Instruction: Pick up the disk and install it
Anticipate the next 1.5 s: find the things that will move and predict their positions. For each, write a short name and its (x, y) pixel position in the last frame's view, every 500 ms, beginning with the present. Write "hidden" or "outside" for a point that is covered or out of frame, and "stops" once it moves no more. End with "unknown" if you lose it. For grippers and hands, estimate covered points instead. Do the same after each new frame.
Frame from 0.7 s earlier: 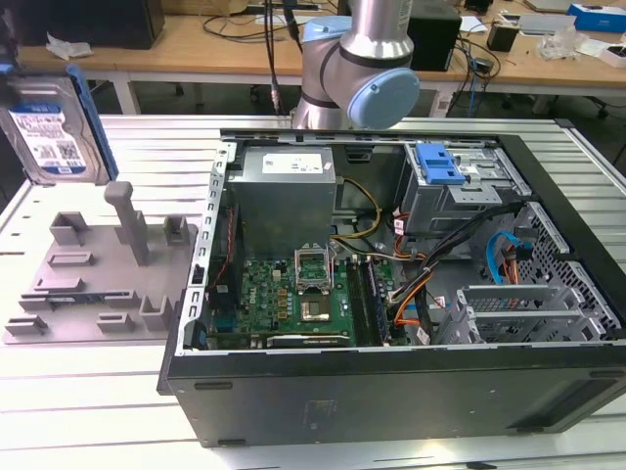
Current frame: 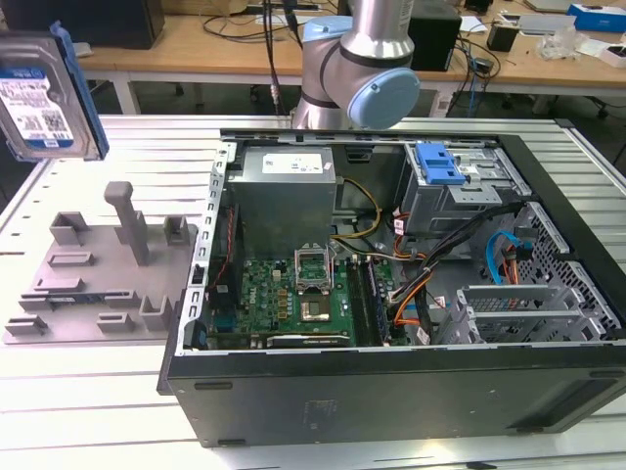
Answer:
hard disk in blue caddy: (42, 96) (33, 78) (28, 67) (28, 67)

